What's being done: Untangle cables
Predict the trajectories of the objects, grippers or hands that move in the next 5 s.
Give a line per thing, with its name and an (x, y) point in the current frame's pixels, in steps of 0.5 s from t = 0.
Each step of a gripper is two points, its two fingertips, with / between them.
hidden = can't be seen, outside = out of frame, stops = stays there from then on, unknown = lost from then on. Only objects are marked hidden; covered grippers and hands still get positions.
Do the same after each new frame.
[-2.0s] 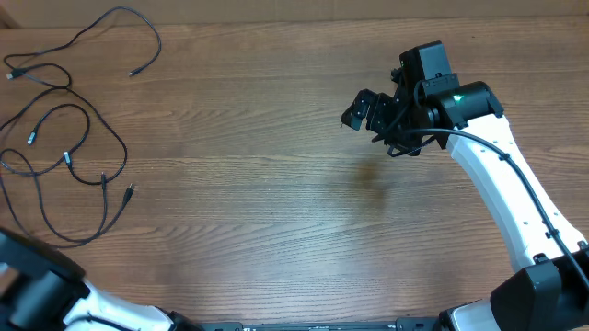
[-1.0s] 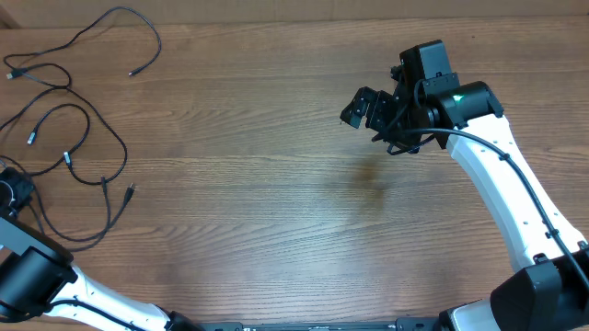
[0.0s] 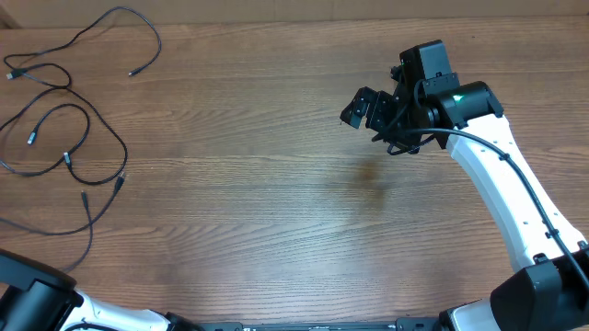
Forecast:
robot's left gripper: outside outside (56, 187)/(56, 187) (67, 223)/(67, 223) (82, 222)/(82, 221) (100, 230)/(100, 230) (96, 217)/(96, 217) (115, 162)/(131, 135) (215, 173)/(247, 178) (188, 217)/(238, 238) (163, 237)/(223, 258)
robot's right gripper: (348, 121)/(389, 138) (349, 122)/(389, 139) (349, 124)/(390, 141) (350, 126)/(390, 143) (350, 126)/(391, 143) (350, 126)/(391, 143) (350, 126)/(391, 143) (349, 130)/(389, 148) (363, 146)/(407, 164) (415, 183)/(461, 193) (448, 203)/(498, 214)

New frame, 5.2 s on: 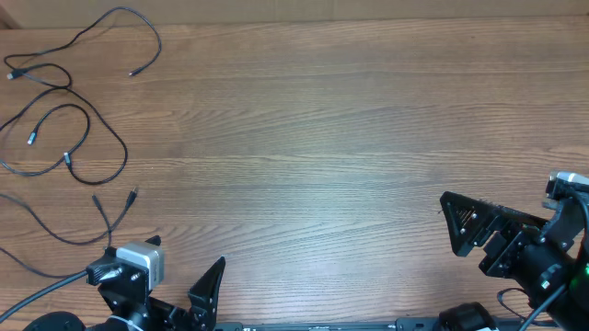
robot's right gripper: (448, 203)/(499, 214) (449, 204)/(500, 216) (459, 205)/(514, 222) (454, 184)/(512, 190) (432, 183)/(488, 175) (433, 180)/(488, 172) (427, 182)/(479, 176) (428, 186)/(479, 185) stops

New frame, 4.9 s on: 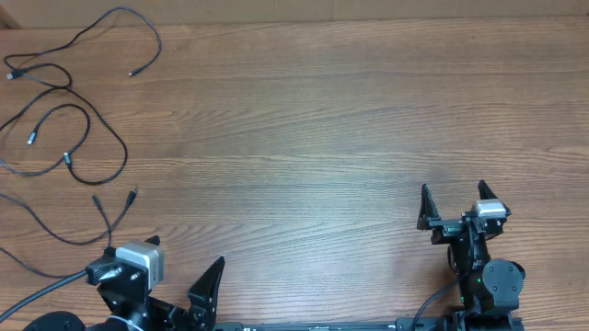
robot's left gripper: (162, 238)/(222, 258) (165, 246)/(223, 264) (174, 207)/(229, 227) (187, 192)/(237, 211) (178, 184)/(229, 196) (154, 184)/(205, 185) (144, 187)/(195, 182) (137, 190)/(189, 182) (150, 196)/(201, 193) stops

